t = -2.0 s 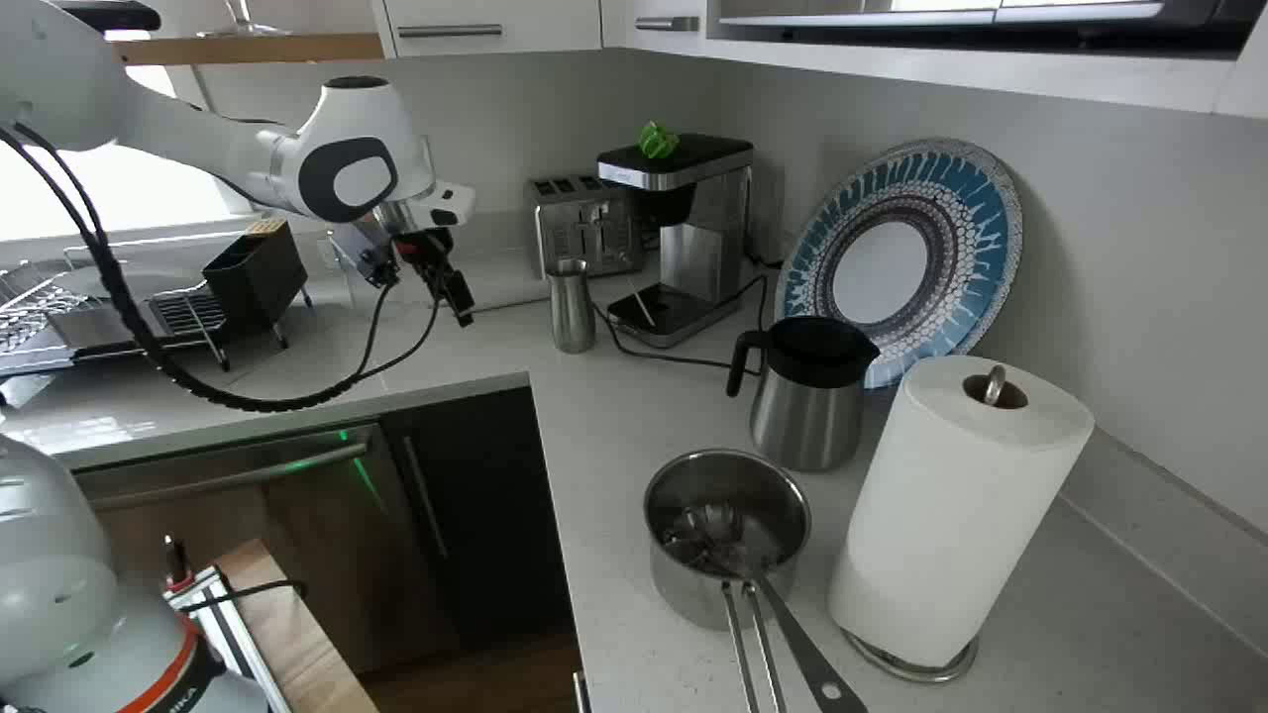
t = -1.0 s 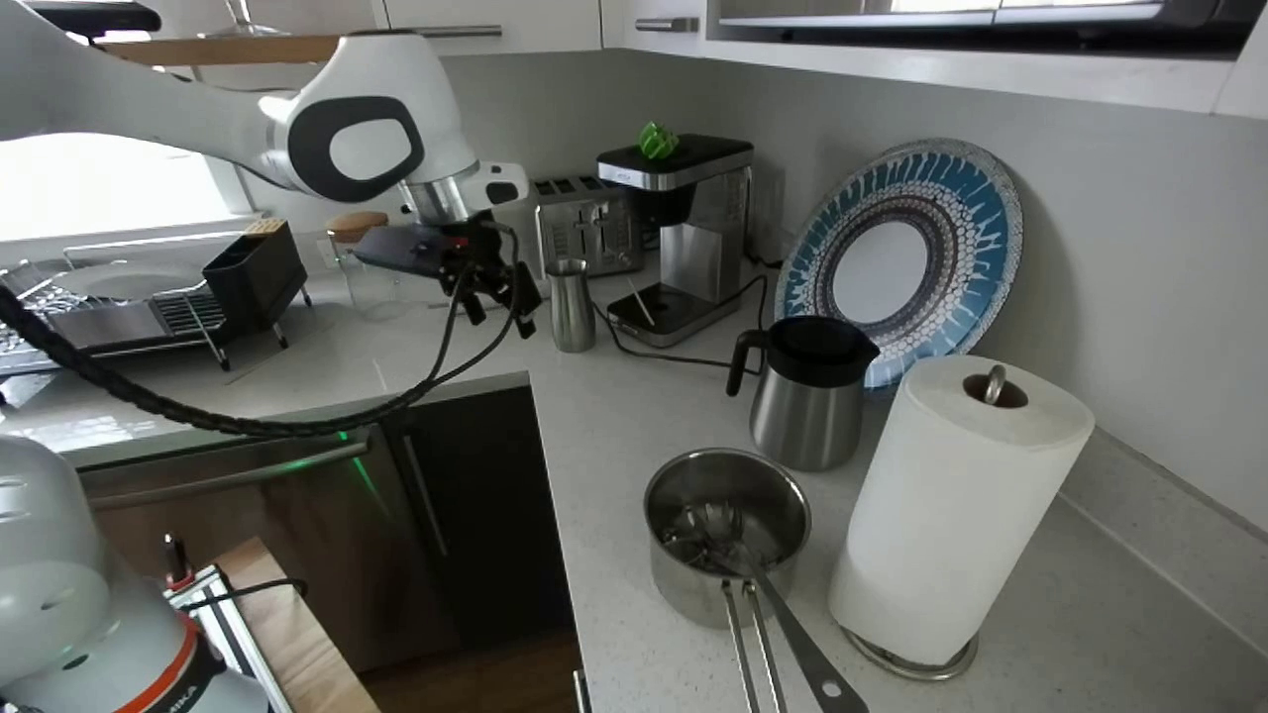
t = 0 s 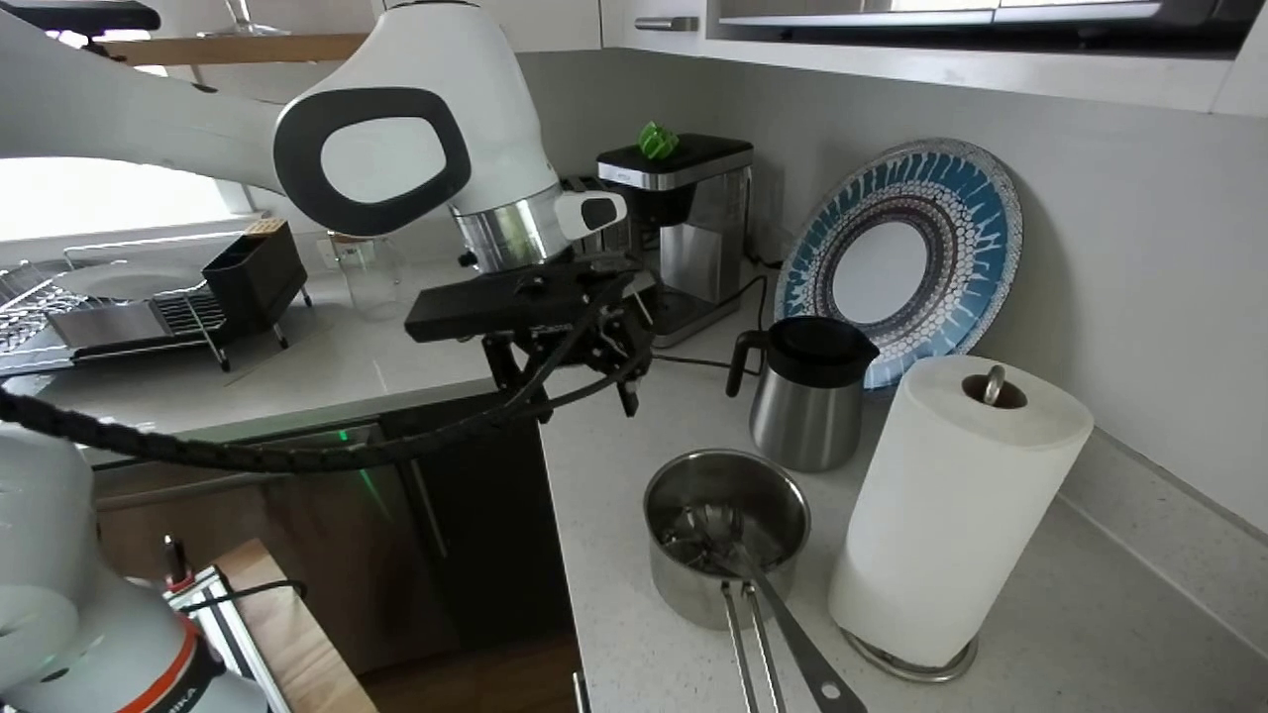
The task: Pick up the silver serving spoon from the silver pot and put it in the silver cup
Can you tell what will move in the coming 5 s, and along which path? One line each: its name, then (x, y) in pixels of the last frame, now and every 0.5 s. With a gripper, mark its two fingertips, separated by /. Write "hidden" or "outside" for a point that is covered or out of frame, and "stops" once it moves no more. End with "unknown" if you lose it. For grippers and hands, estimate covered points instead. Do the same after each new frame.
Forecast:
gripper: (629, 410)/(550, 418) (673, 445)/(583, 465) (710, 445)/(621, 479) (746, 483)/(665, 513) (759, 514)/(693, 534) (757, 551)/(714, 562) (746, 539)/(738, 541) (725, 484)/(723, 484) (745, 502)/(698, 513) (761, 517)/(680, 541) (757, 534)/(691, 553)

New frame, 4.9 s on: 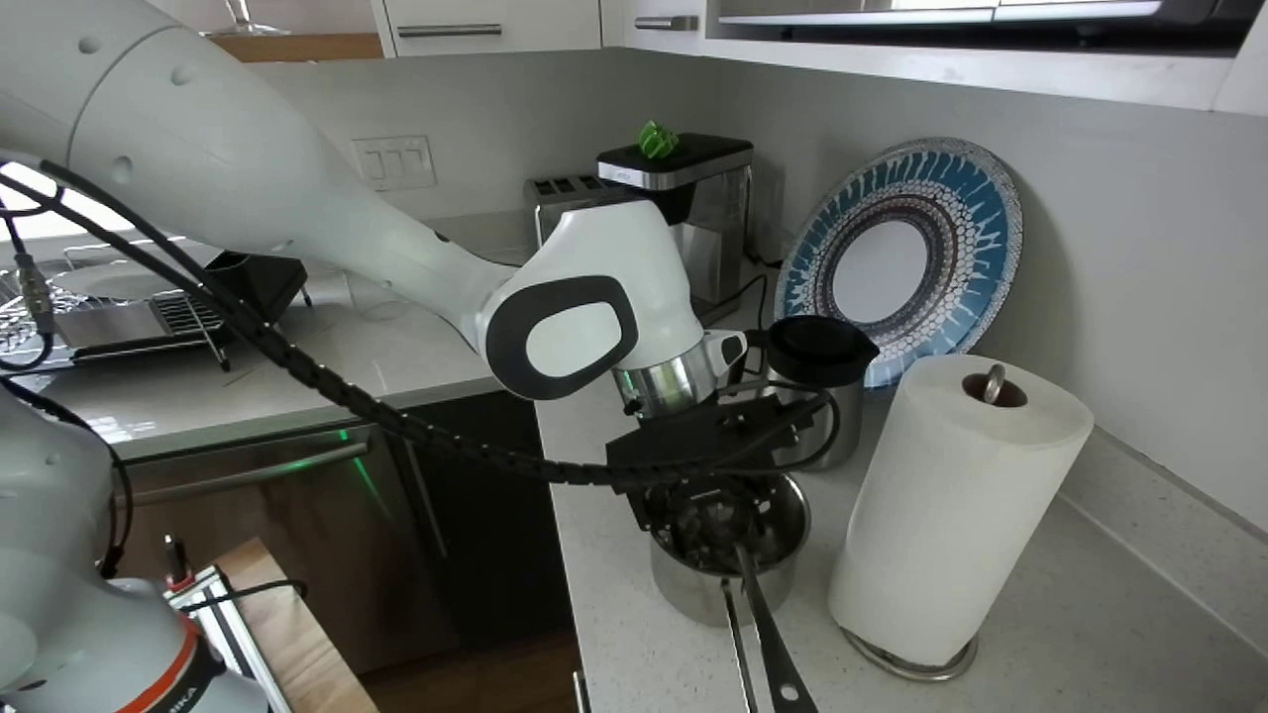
silver serving spoon: (759, 614) (759, 616) (785, 598) (775, 593) (755, 565) (725, 527) (689, 418) (612, 294) (575, 246) (542, 204) (529, 182)
gripper: (758, 529)/(685, 550) (781, 545)/(730, 563) (770, 546)/(765, 548) (765, 540)/(762, 541) (749, 504)/(745, 505) (725, 445)/(721, 445) (675, 356)/(671, 357) (585, 249)/(582, 250) (580, 239)/(577, 240) (498, 174)/(495, 175) (493, 173)/(491, 174)

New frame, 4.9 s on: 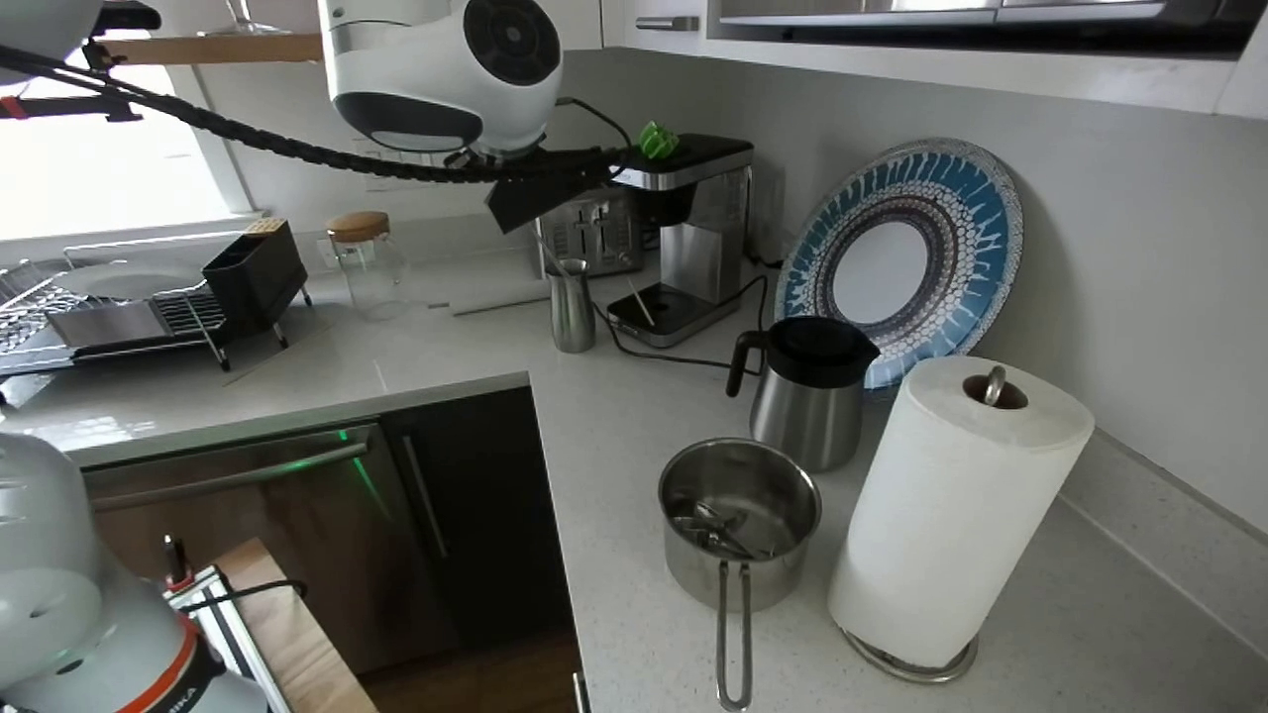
silver serving spoon: (529, 182) hidden hidden hidden (511, 127) (526, 155) (539, 185) (549, 216) (556, 241) (560, 256) (562, 257)
gripper: (493, 173)/(491, 174) (493, 168)/(491, 170) (496, 115)/(494, 116) (511, 136)/(508, 137) (515, 116)/(512, 117) (524, 136)/(522, 137) (538, 158)/(535, 158) (547, 191)/(545, 191) (553, 219)/(551, 219) (562, 241)/(560, 241) (562, 241)/(557, 241)

